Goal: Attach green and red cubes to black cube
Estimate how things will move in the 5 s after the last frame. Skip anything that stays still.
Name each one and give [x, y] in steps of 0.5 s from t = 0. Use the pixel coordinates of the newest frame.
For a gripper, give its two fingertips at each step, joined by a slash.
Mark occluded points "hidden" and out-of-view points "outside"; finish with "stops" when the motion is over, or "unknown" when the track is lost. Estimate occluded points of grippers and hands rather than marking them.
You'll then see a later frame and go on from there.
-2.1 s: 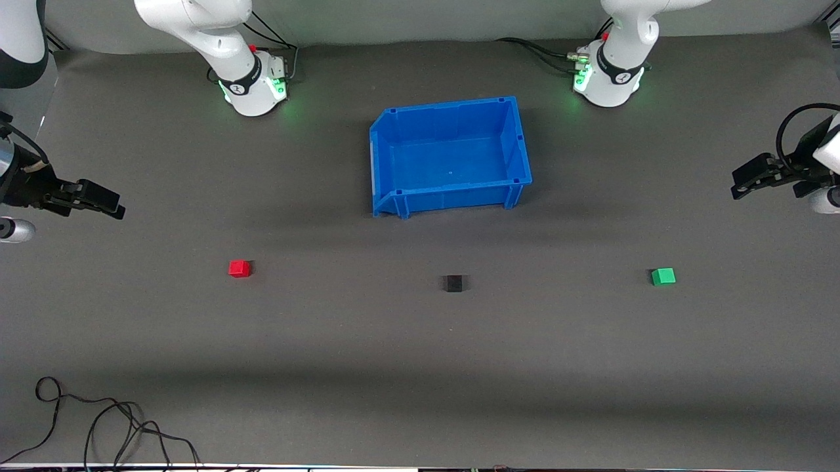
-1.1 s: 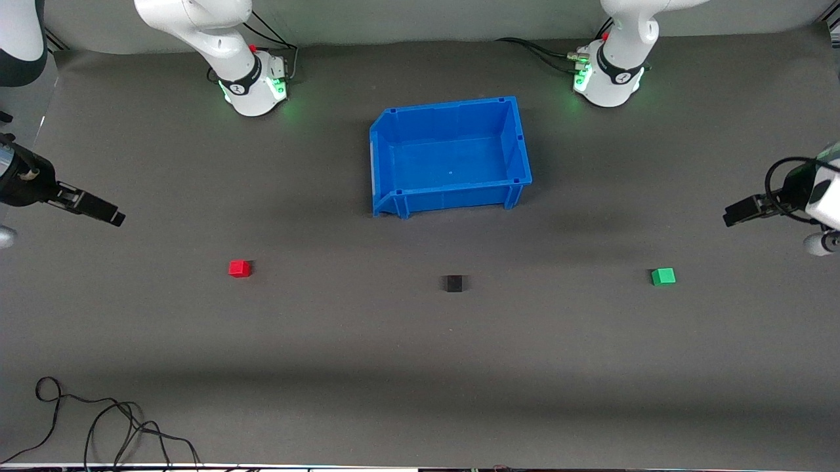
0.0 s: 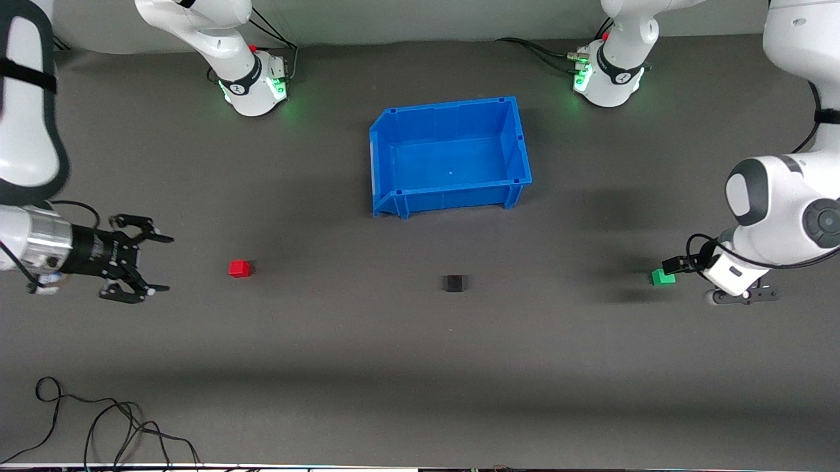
red cube: [239, 269] [239, 269] [239, 269] [239, 269] [239, 268] [240, 268] [246, 274] [280, 288] [362, 294] [421, 289] [430, 287]
green cube: [663, 277] hidden hidden hidden hidden [646, 289] [618, 292] [600, 290] [557, 289] [509, 295] [485, 283]
robot's left gripper: [667, 271]/[703, 268] [651, 280]/[679, 280] [645, 281]/[673, 281] [652, 282]/[669, 283] [655, 284]/[670, 284] [645, 302]/[657, 295] [621, 303]/[630, 291] [602, 302]/[608, 288] [560, 298]/[562, 283] [511, 300]/[508, 285] [492, 291]/[488, 277]
robot's right gripper: [170, 241]/[166, 286] [215, 266]/[211, 304] [235, 264]/[234, 298] [234, 251]/[233, 284] [233, 250]/[233, 279] [237, 257]/[237, 273] [236, 266]/[235, 280] [276, 279]/[275, 295] [363, 287]/[361, 303] [424, 282]/[422, 297] [430, 281]/[428, 296]

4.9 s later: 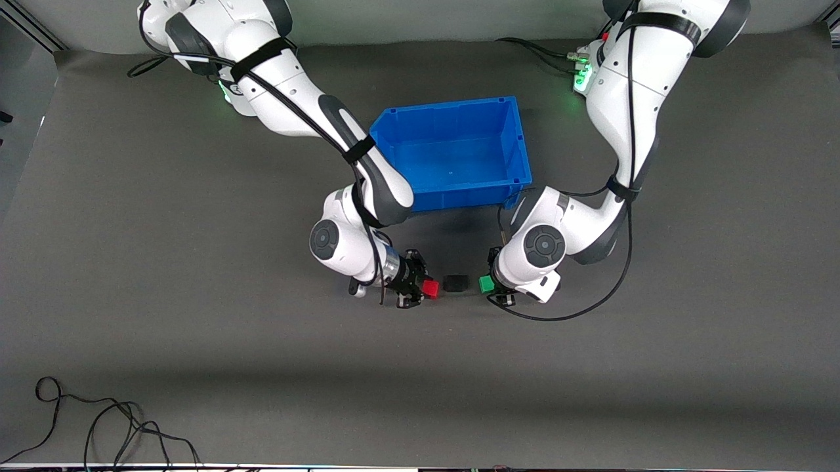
green cube: [487, 283] [479, 283] [471, 282] stops
robot's left gripper: [494, 291]/[490, 277] [481, 292]/[478, 278] [478, 290]/[475, 276] [476, 289]/[473, 275] [481, 297]/[476, 269] [516, 309]/[510, 272] [560, 308]/[556, 266] [613, 285]/[631, 246] [693, 254]/[738, 236] [719, 228]/[773, 221] [743, 189]/[802, 185]
robot's right gripper: [429, 282]/[426, 297] [436, 279]/[434, 294] [439, 276]/[438, 291] [439, 274]/[438, 290] [439, 267]/[437, 298] [405, 278]/[406, 314] [316, 276]/[331, 313] [203, 256]/[235, 284] [123, 232]/[165, 249] [73, 224]/[119, 230] [62, 223]/[110, 224]

